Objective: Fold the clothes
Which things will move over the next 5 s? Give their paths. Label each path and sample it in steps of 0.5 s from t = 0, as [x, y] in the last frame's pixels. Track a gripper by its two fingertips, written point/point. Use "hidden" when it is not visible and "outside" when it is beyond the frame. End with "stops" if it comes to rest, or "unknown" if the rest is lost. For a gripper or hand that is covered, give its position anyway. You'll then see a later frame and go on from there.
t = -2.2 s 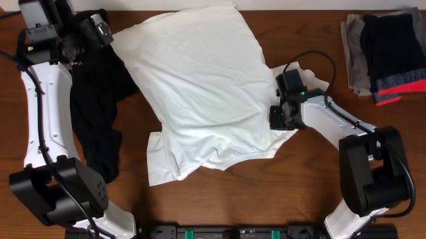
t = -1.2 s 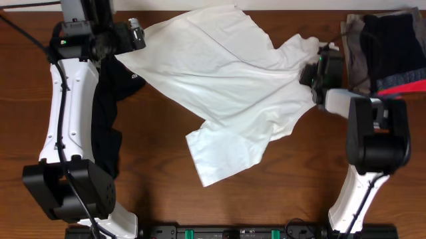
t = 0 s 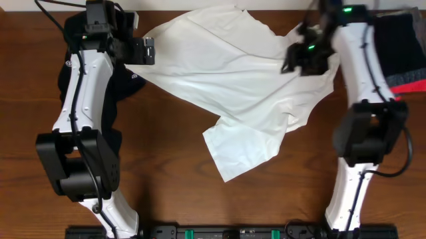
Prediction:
white t-shirt: [238, 79] [238, 79] [238, 79] [238, 79] [239, 79] [248, 83] [259, 87] [263, 89] stops
robot's left gripper: [124, 48]/[154, 50] [96, 50]/[128, 49] [91, 45]/[124, 46] [92, 46]/[125, 47] [92, 46]/[125, 47] [92, 48]/[125, 49] [104, 59]/[136, 61] [121, 104]/[148, 101] [139, 119]/[163, 115] [143, 114]/[161, 112] [152, 112]/[152, 112]
robot's right gripper: [281, 72]/[298, 75] [248, 118]/[265, 117] [250, 149]/[269, 148] [260, 151]/[276, 151] [271, 149]/[279, 150] [285, 155]/[285, 155] [326, 155]/[326, 155] [314, 143]/[334, 152] [313, 143]/[333, 152] stops

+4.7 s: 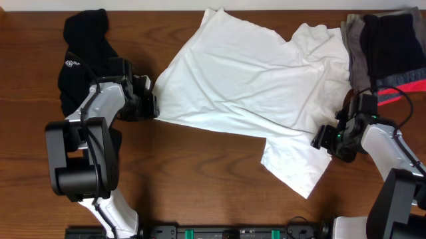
robot's left gripper: [145, 113]/[159, 112] [151, 112]/[152, 112] [145, 103]/[146, 103] [140, 101]/[141, 101] [140, 97]/[140, 97] [140, 97]/[140, 97] [140, 97]/[140, 97] [137, 96]/[137, 96] [128, 93]/[129, 93] stops
robot's right gripper: [312, 143]/[331, 152] [313, 146]/[329, 154] [319, 144]/[337, 152] [290, 164]/[313, 168] [264, 169]/[285, 167] [261, 173]/[275, 170] [261, 169]/[273, 166] [270, 173]/[270, 173] [278, 186]/[287, 187] [275, 205]/[294, 211] [266, 199]/[283, 205]

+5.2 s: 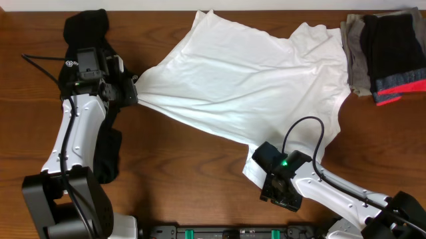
white t-shirt: [256, 92] [256, 92] [256, 92] [256, 91] [256, 91] [255, 88] [251, 85] [252, 87] [244, 94] [242, 97] [237, 102]
robot's left gripper: [128, 92]/[129, 92] [128, 91]/[129, 91] [128, 91]/[129, 91] [128, 91]/[129, 91] [128, 91]/[129, 91] [128, 90]/[129, 90] [120, 89]/[120, 89] [116, 106]/[117, 105] [105, 117]/[106, 116] [109, 118]/[109, 118] [118, 108]/[119, 108]
robot's right gripper: [268, 199]/[286, 206] [276, 196]/[294, 204] [276, 191]/[286, 196] [268, 184]/[286, 195] [281, 185]/[281, 185] [288, 178]/[288, 178] [324, 149]/[324, 149] [346, 136]/[346, 136] [350, 125]/[350, 125] [339, 123]/[339, 123] [319, 112]/[319, 112]

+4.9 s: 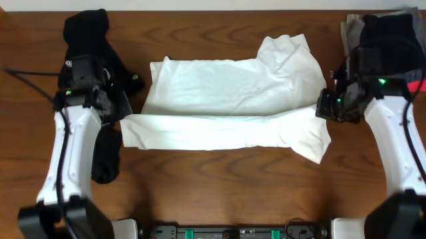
robot's left gripper: [117, 109]/[118, 109] [127, 102]/[128, 102] [144, 98]/[144, 97] [128, 100]/[157, 94] [131, 50]/[162, 48] [141, 42]/[169, 40] [142, 55]/[155, 54] [147, 64]/[157, 63] [153, 64]/[154, 64] [145, 51]/[146, 51] [140, 53]/[141, 53]
robot's right gripper: [320, 112]/[320, 112] [313, 114]/[313, 114] [313, 113]/[313, 113] [309, 113]/[323, 117] [321, 72]/[344, 75] [321, 69]/[345, 71] [320, 71]/[344, 74] [320, 74]/[344, 77] [321, 74]/[344, 76] [317, 60]/[336, 61] [304, 47]/[324, 47]

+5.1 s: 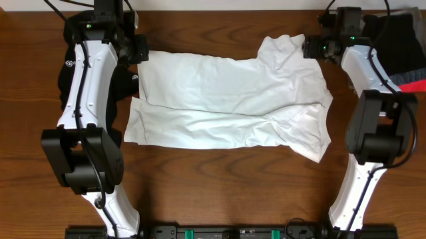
white t-shirt: [234, 100] [234, 100] [234, 100] [234, 100] [237, 96] [238, 103] [238, 112] [241, 116] stops
robot's left gripper: [139, 52]/[140, 52] [137, 51]/[137, 51] [137, 51]/[137, 51] [136, 50]/[136, 50] [134, 50]/[135, 50] [134, 69]/[135, 69] [133, 82]/[134, 82] [133, 87]/[133, 87] [117, 91]/[146, 89] [117, 92]/[145, 88] [132, 105]/[155, 104]
robot's right gripper: [303, 45]/[323, 45] [298, 42]/[310, 42] [296, 44]/[308, 43] [300, 49]/[300, 49] [318, 40]/[318, 40] [324, 71]/[324, 71] [330, 96]/[330, 96] [332, 108]/[332, 108] [321, 121]/[340, 127] [328, 108]/[350, 116] [331, 99]/[354, 107]

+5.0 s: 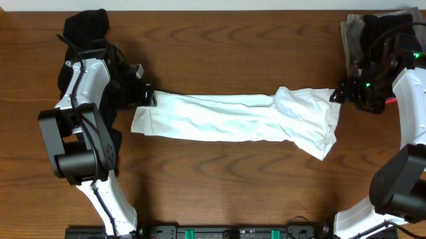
white t-shirt: [242, 118] [242, 118] [239, 117] [224, 115] [221, 114] [238, 114] [245, 115] stops
robot's left gripper: [132, 105]/[155, 104] [137, 112]/[153, 113] [148, 108]/[149, 108] [122, 96]/[122, 96] [149, 91]/[149, 91] [199, 101]/[200, 101] [227, 102]/[228, 102] [232, 96]/[239, 102] [229, 90]/[254, 107] [211, 93]/[223, 98] [214, 100]/[225, 104]
robot's right gripper: [331, 99]/[354, 107] [331, 97]/[355, 105] [331, 97]/[355, 104] [331, 96]/[354, 103] [326, 95]/[349, 101] stops

